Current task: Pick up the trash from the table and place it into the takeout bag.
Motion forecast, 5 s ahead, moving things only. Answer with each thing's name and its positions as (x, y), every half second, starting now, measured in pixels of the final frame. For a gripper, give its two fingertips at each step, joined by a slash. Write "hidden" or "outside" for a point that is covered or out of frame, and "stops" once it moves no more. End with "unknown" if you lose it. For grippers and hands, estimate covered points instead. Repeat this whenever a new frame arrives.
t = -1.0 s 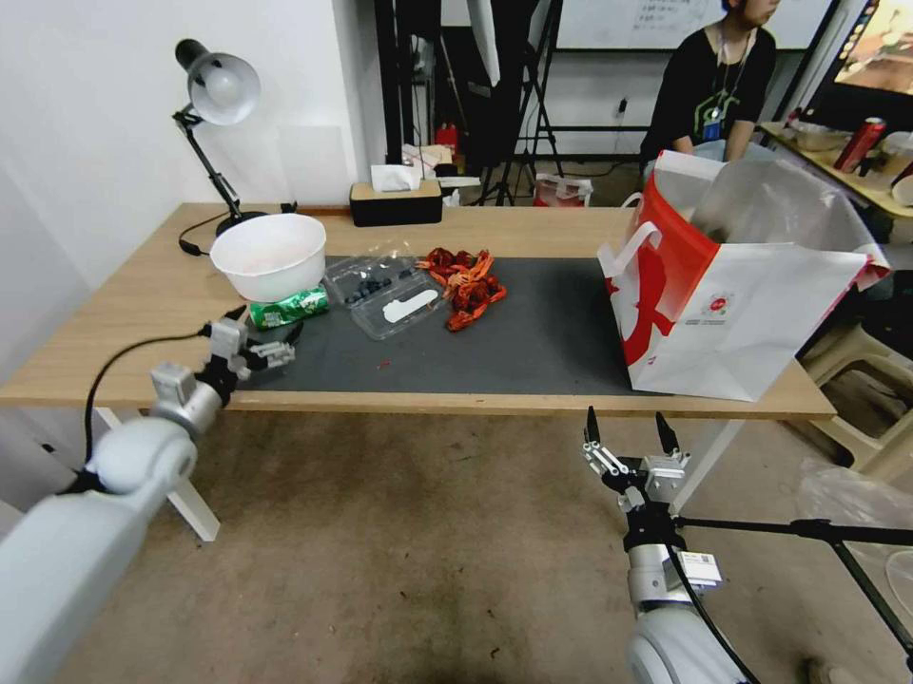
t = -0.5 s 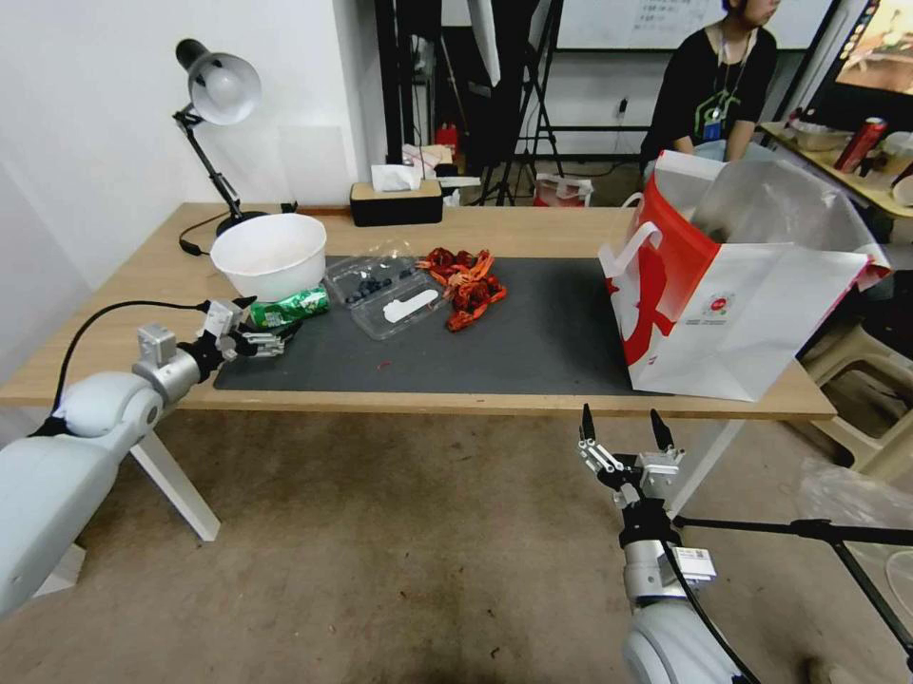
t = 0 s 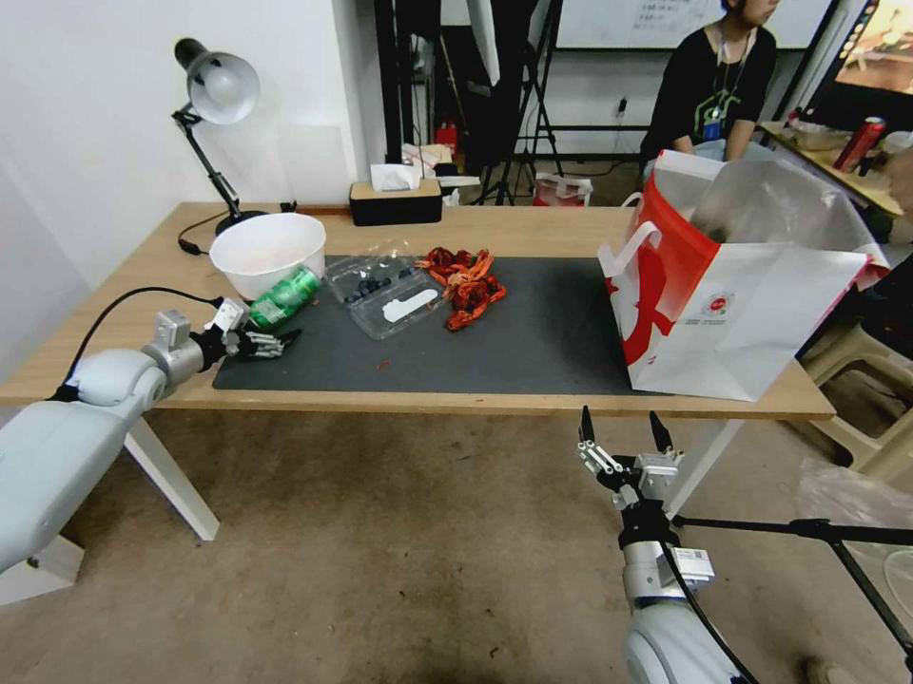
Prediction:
green soda can: (285, 296) (289, 305) (290, 299) (348, 265) (482, 175) (572, 180) (662, 186) (752, 191) hidden hidden hidden
robot's left gripper: (261, 303)/(299, 331) (264, 305)/(294, 329) (272, 304)/(291, 321) (338, 263)/(356, 286) (467, 183)/(487, 209) (649, 135)/(671, 166) (713, 164)/(734, 195) (720, 172)/(746, 214) (663, 109)/(717, 153) (525, 133)/(582, 151) (394, 199)/(445, 208)

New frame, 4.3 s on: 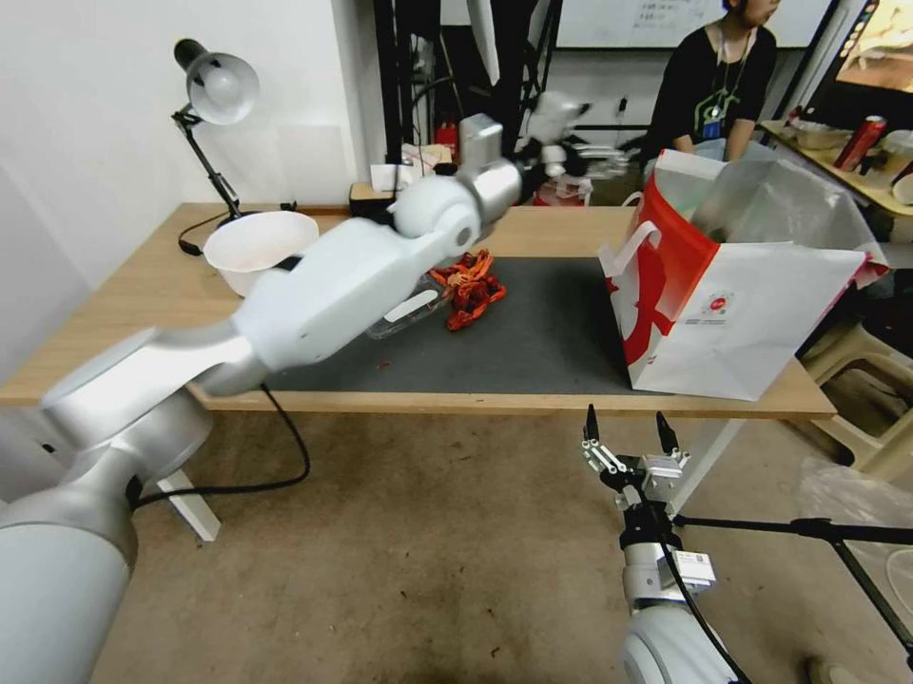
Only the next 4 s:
robot's left gripper: (572, 111)/(630, 135) (434, 170)/(486, 183) (357, 234)/(410, 243) (292, 271)/(350, 279) (267, 314)/(326, 322) (245, 351)/(307, 356) (244, 394)/(306, 400) stops

